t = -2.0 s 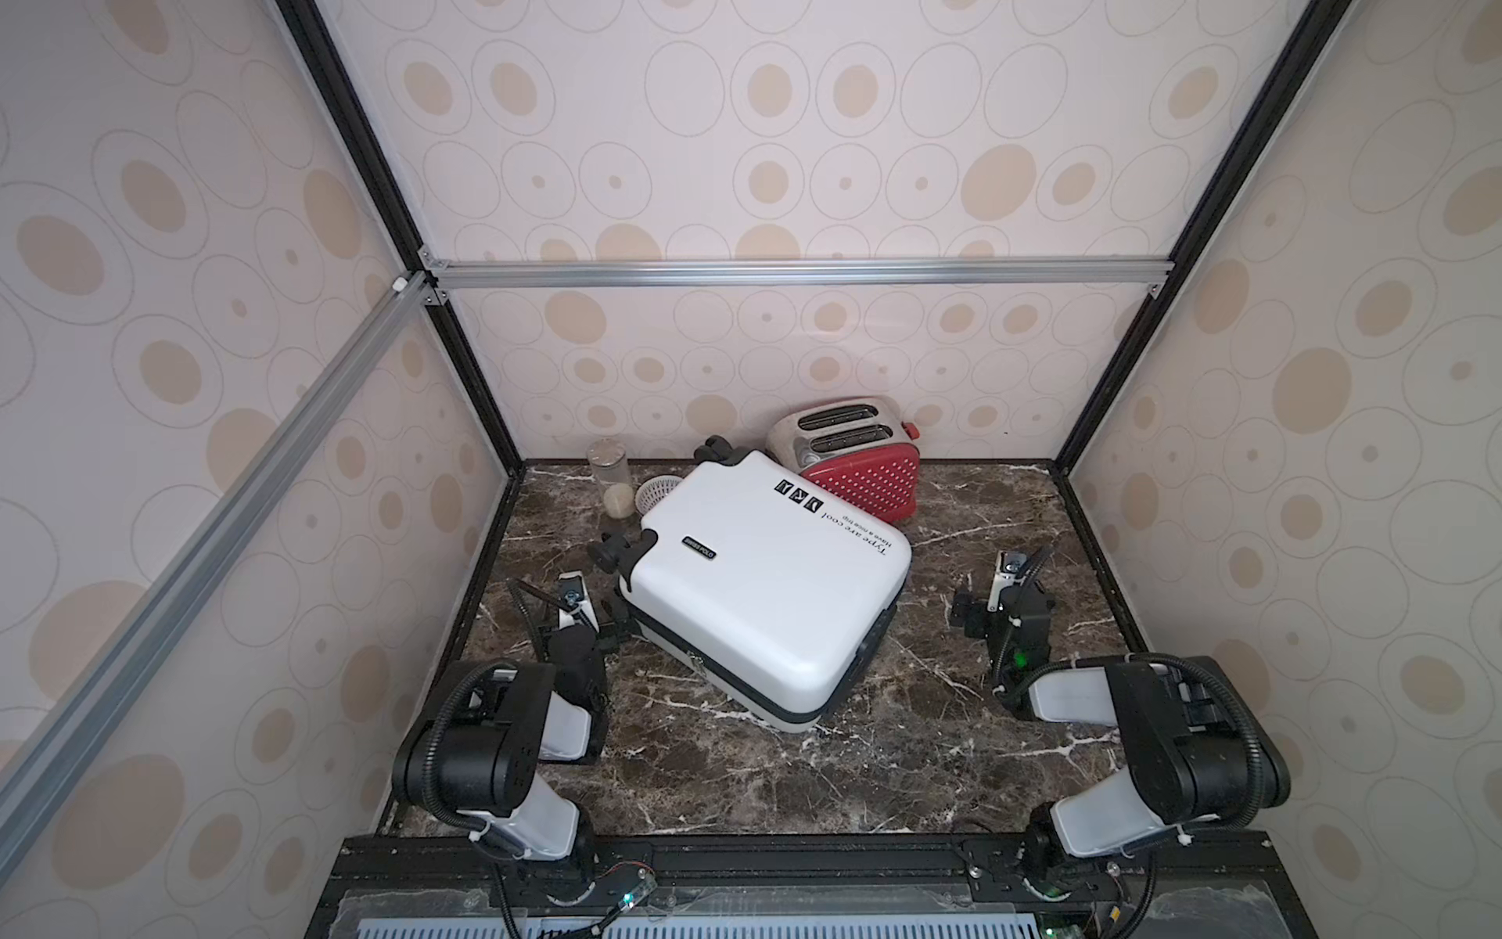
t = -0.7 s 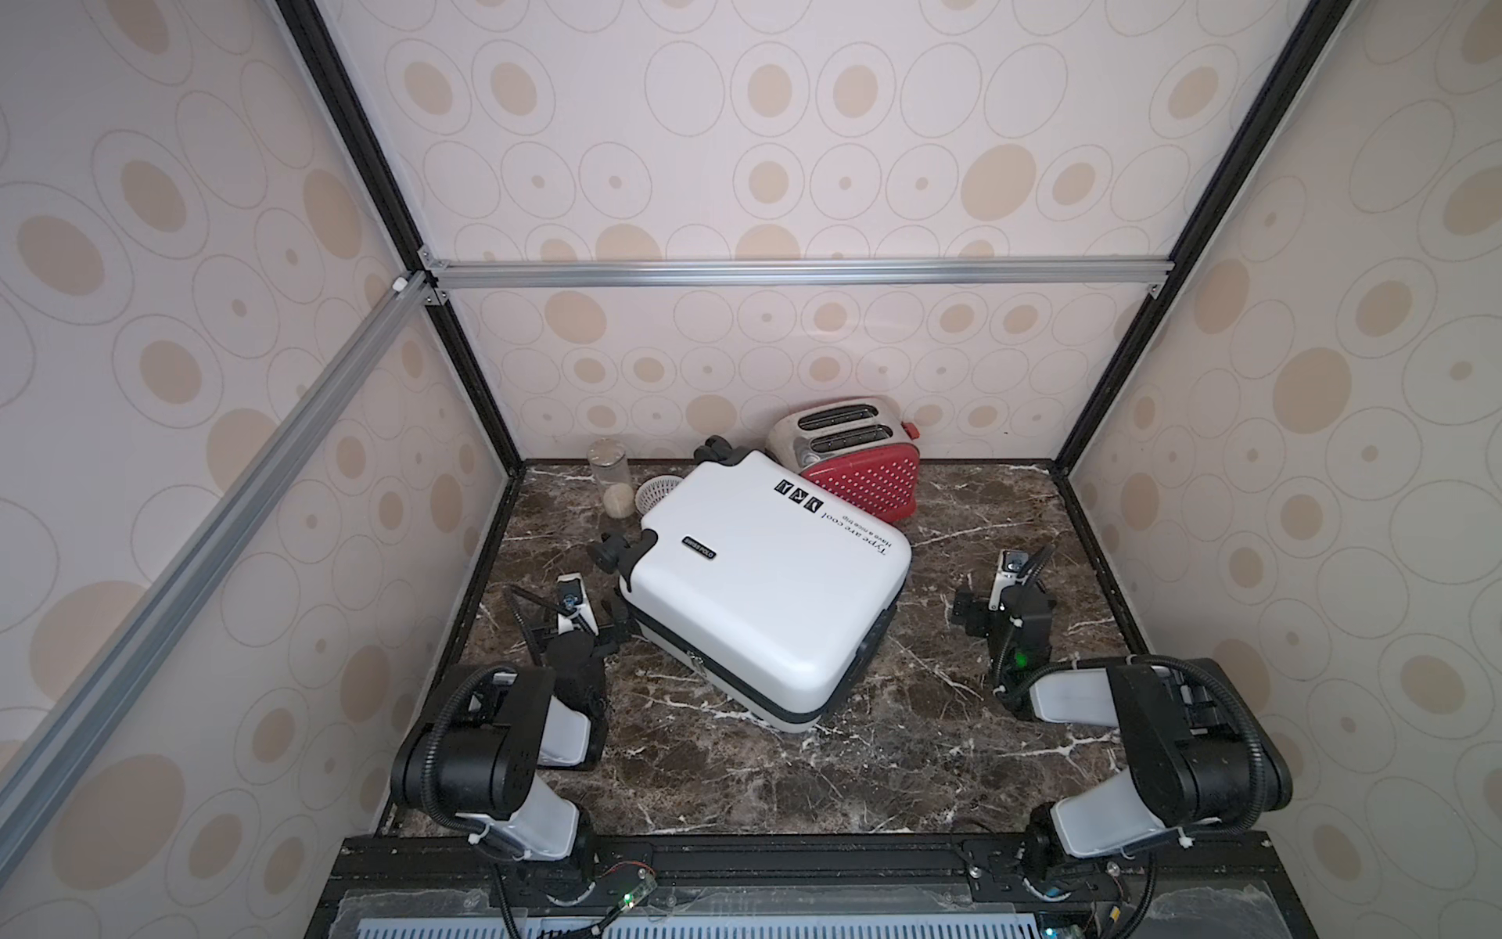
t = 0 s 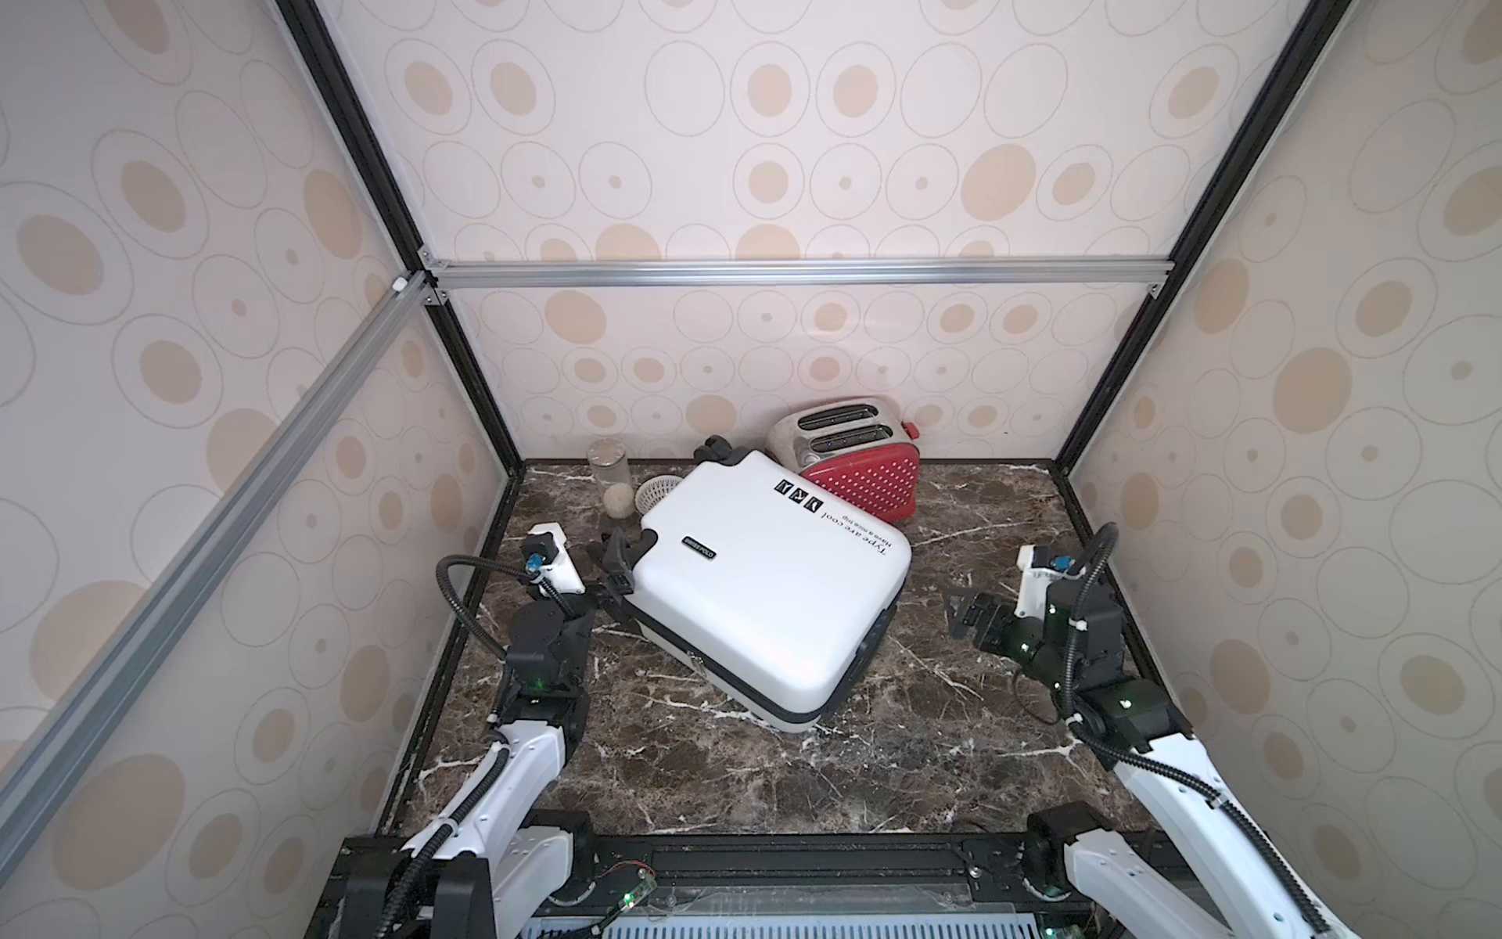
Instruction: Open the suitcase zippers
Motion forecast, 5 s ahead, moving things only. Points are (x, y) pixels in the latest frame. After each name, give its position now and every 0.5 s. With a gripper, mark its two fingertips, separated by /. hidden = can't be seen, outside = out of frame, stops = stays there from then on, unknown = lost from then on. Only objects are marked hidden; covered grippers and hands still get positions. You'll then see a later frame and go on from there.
white hard-shell suitcase: (758, 585) (758, 585) (760, 585) (764, 585) (775, 583) (797, 575) (812, 569) stops
robot's left gripper: (563, 536)/(620, 530) (617, 470)/(661, 469) (639, 509)/(674, 503) (651, 541)/(682, 542) (664, 564)/(693, 571) (708, 591)/(735, 605) (698, 579)/(731, 589) stops
robot's right gripper: (947, 589)/(998, 603) (869, 671)/(915, 674) (836, 660)/(881, 664) (845, 616)/(891, 621) (855, 576)/(900, 584) (876, 521)/(919, 530) (907, 535)/(953, 522) (861, 715)/(884, 686) (826, 720)/(845, 691) (817, 691)/(834, 672) (800, 682)/(814, 666)

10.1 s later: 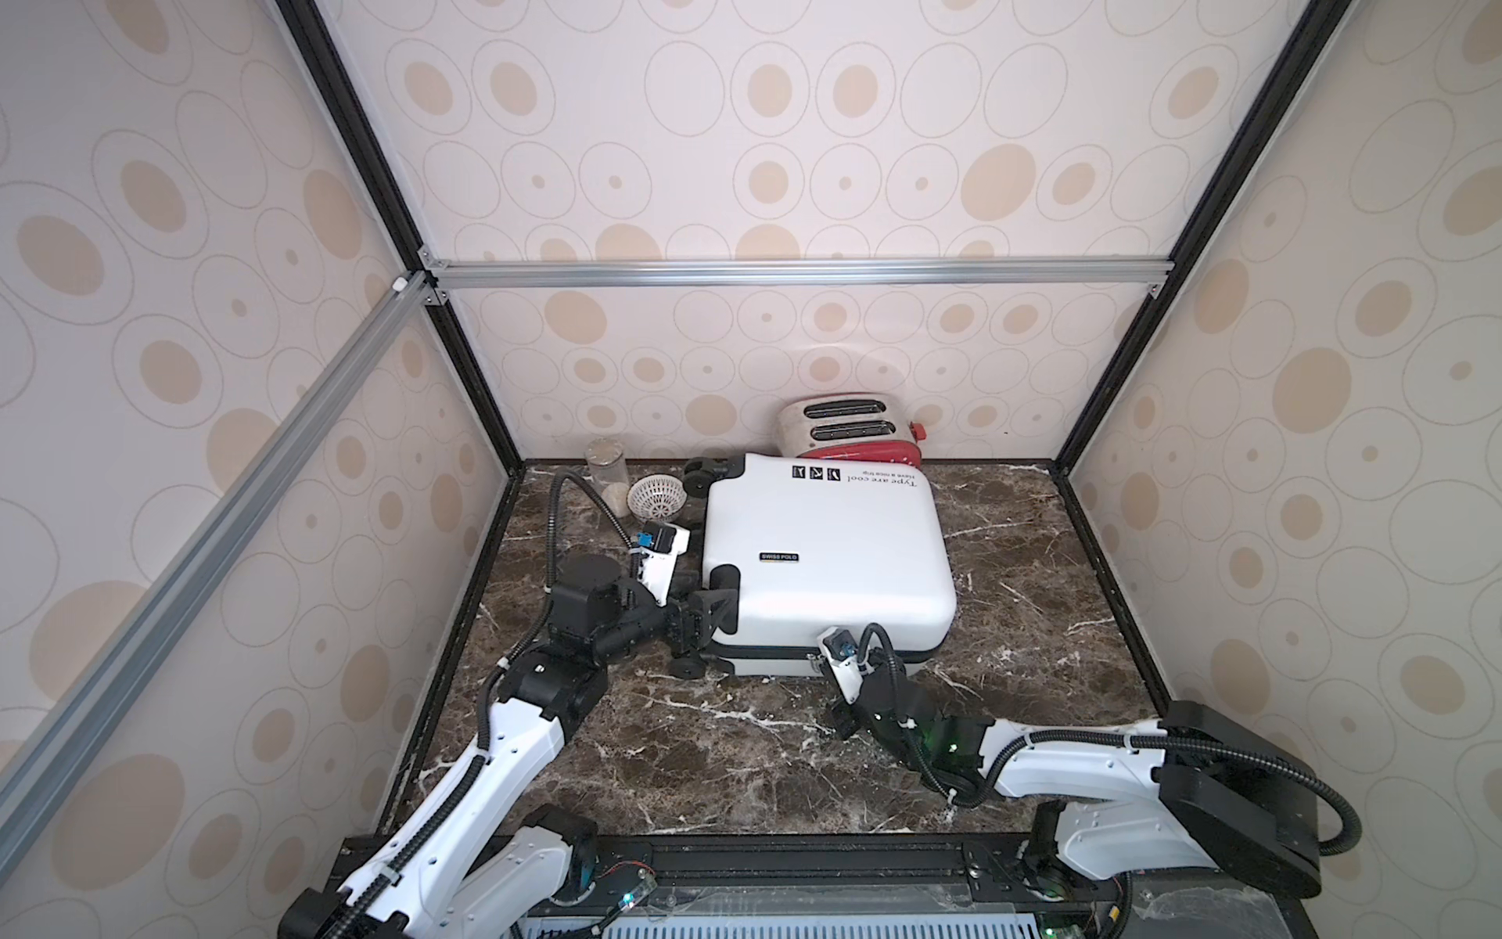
robot's left gripper: (704, 579)/(737, 595) (752, 578)/(780, 599) (774, 559)/(805, 579) (763, 551)/(797, 572) (762, 551)/(796, 572) (752, 549)/(790, 573) (684, 584)/(726, 610) (684, 606)/(726, 632) (671, 592)/(712, 609) (620, 580)/(663, 587) (600, 574)/(644, 578)
robot's right gripper: (822, 665)/(822, 665) (822, 666)/(822, 666) (827, 667)/(827, 667) (850, 667)/(850, 667) (899, 662)/(899, 662) (906, 659)/(906, 659) (900, 659)/(900, 659) (896, 660)/(896, 660) (893, 662)/(893, 662) (899, 666)/(899, 666) (916, 655)/(916, 655)

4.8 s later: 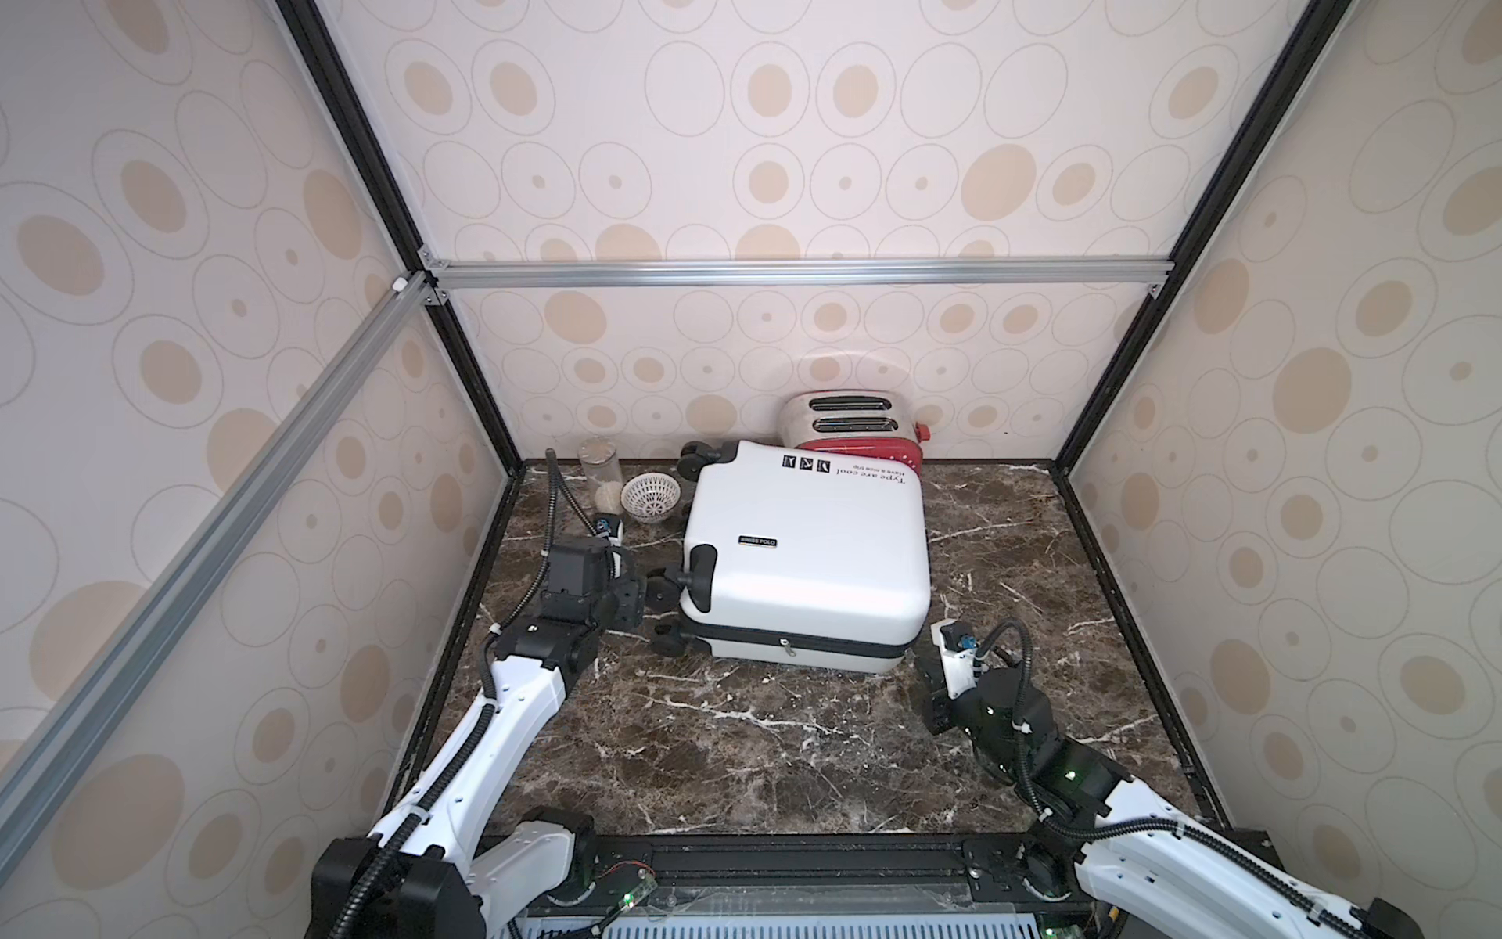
white hard-shell suitcase: (803, 556) (795, 556) (789, 556) (789, 558) (789, 562) (793, 563) (792, 563) (787, 561) (775, 560) (745, 567) (742, 566)
robot's left gripper: (594, 578)/(639, 582) (624, 550)/(667, 559) (708, 534)/(746, 551) (809, 517)/(845, 542) (833, 535)/(868, 562) (810, 532)/(846, 557) (806, 533)/(842, 558) (800, 530)/(836, 554) (798, 531)/(834, 556) (848, 527)/(885, 556) (845, 520)/(891, 554)
robot's right gripper: (918, 658)/(918, 658) (892, 659)/(892, 659) (896, 665)/(896, 665) (876, 683)/(876, 683) (899, 676)/(899, 676) (917, 666)/(917, 666) (917, 637)/(917, 637) (910, 606)/(910, 606) (899, 601)/(899, 601) (870, 622)/(870, 622) (876, 616)/(876, 616)

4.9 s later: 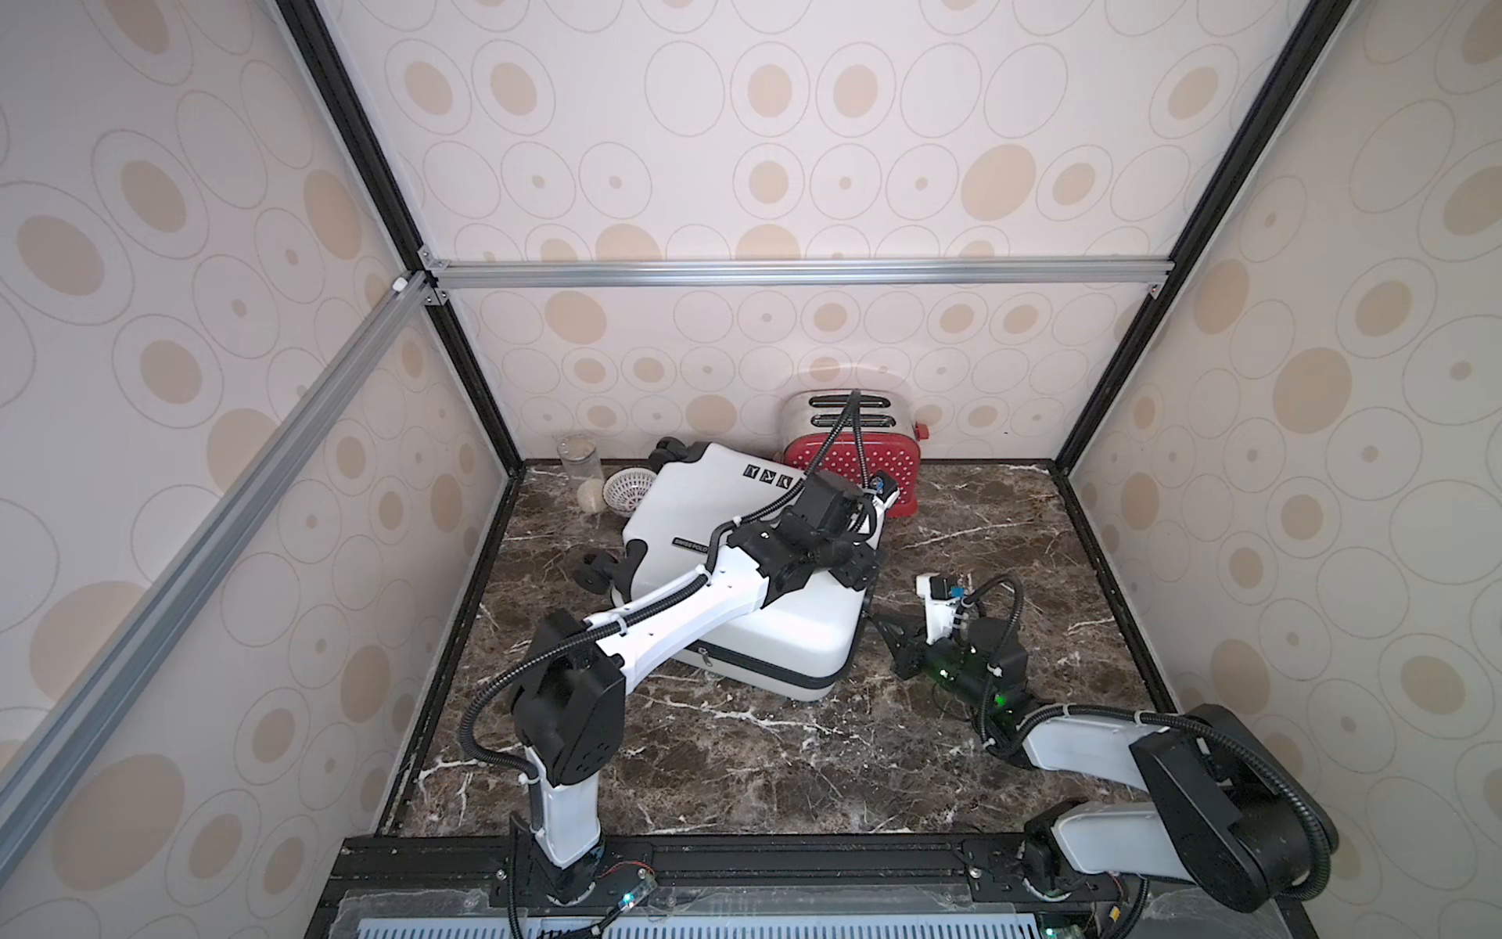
white hard-shell suitcase: (742, 566) (744, 566) (739, 573) (738, 582) (735, 591) (728, 596) stops
robot's left gripper: (848, 525)/(884, 555) (839, 516)/(890, 549) (849, 477)/(900, 510) (848, 492)/(892, 526) (848, 507)/(884, 537) (844, 510)/(881, 540) (835, 506)/(872, 535) (775, 528)/(826, 554) (659, 585)/(718, 584) (611, 637)/(669, 615) (609, 633)/(663, 605)
robot's right gripper: (875, 616)/(875, 616) (874, 618)/(874, 618) (862, 643)/(862, 643) (854, 650)/(854, 650) (880, 627)/(880, 627) (875, 585)/(875, 585) (863, 551)/(863, 551) (862, 549)/(862, 549) (869, 563)/(869, 563) (871, 568)/(871, 568) (877, 592)/(877, 592)

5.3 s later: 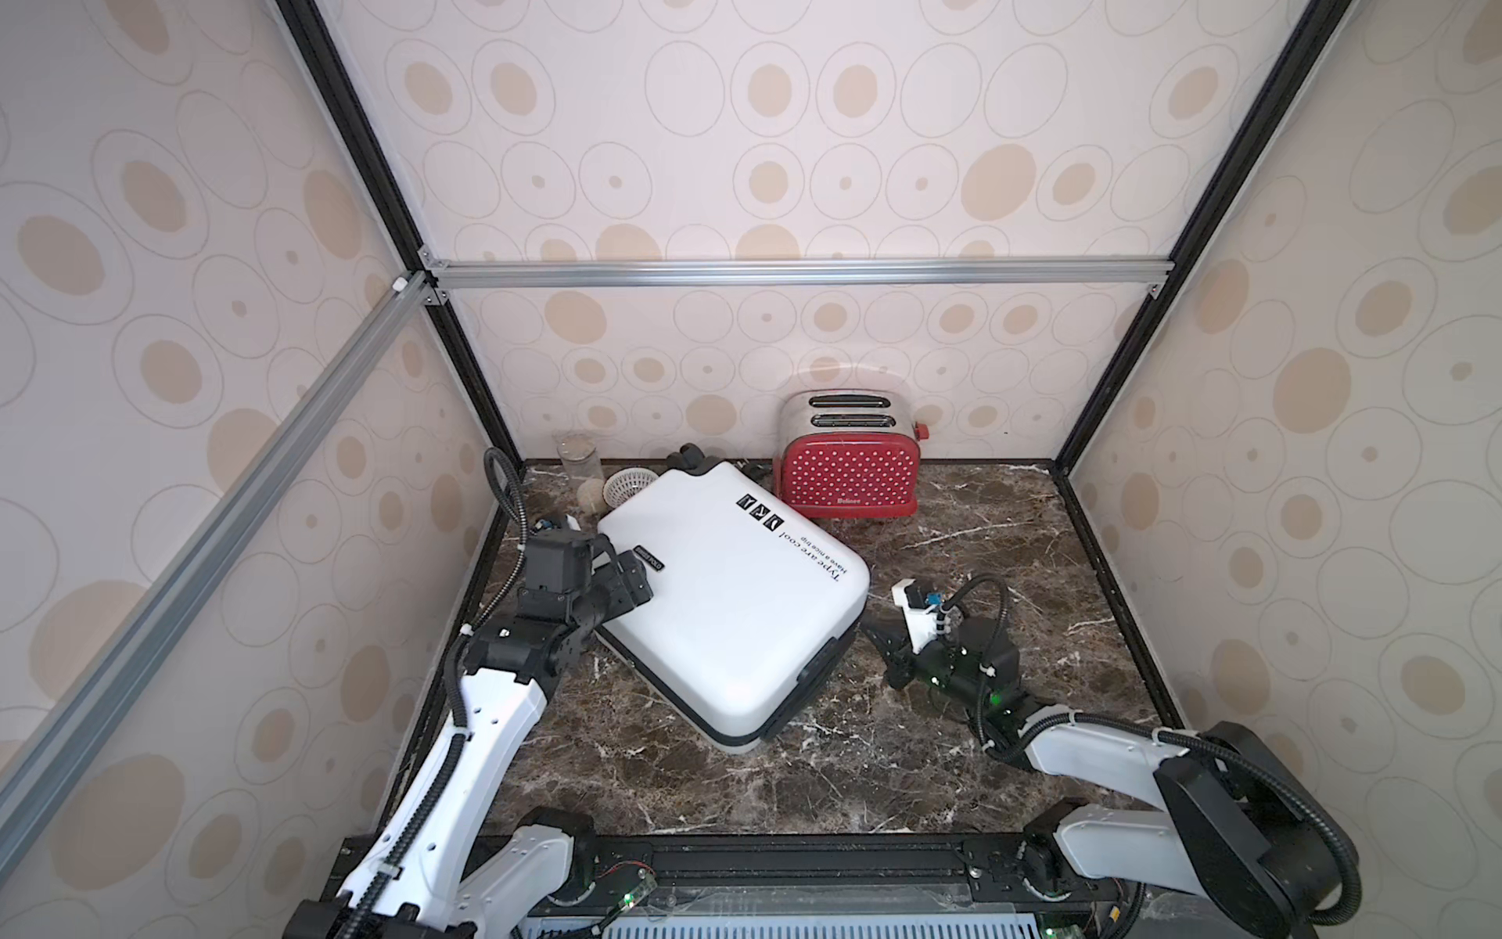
white hard-shell suitcase: (725, 599) (728, 599) (728, 599) (728, 599) (728, 599) (726, 597) (722, 598) (712, 604) (702, 610) (694, 614) (678, 622)
robot's left gripper: (593, 593)/(645, 567) (634, 524)/(688, 518) (721, 532)/(771, 540) (722, 529)/(772, 538) (724, 529)/(773, 538) (723, 528)/(773, 537) (783, 520)/(830, 534) (823, 524)/(869, 540) (823, 538)/(864, 558) (810, 551)/(846, 581) (799, 562)/(837, 592)
robot's right gripper: (862, 625)/(862, 625) (867, 638)/(867, 638) (871, 666)/(886, 657) (858, 660)/(872, 646) (851, 650)/(861, 639) (854, 640)/(855, 638) (857, 643)/(857, 643) (825, 680)/(825, 680) (846, 669)/(846, 669) (866, 640)/(866, 640) (850, 631)/(855, 626)

